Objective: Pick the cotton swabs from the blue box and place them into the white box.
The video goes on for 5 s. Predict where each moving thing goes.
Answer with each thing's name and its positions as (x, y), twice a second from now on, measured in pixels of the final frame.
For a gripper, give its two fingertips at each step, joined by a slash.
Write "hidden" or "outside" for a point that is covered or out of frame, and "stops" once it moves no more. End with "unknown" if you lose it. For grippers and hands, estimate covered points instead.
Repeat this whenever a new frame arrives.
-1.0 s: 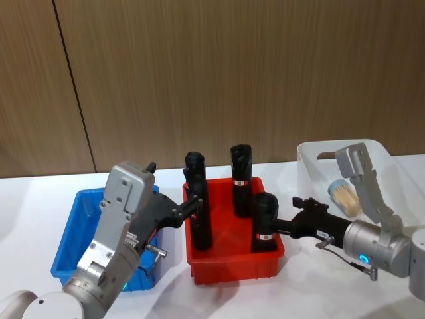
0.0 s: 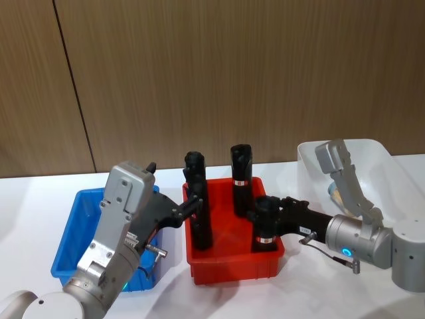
black garbage bag roll: (266, 224) (264, 220) (261, 217) (276, 190) (302, 159) (330, 146) (351, 178) (363, 210) (367, 223) (369, 231) (369, 231)
robot's right gripper: (248, 213)/(271, 199) (247, 212)/(259, 203) (247, 200)/(257, 193) (261, 169)/(272, 162) (290, 134)/(302, 127) (320, 118)/(332, 112) (341, 123)/(359, 116) (344, 131)/(378, 121) (347, 132)/(382, 122) stops

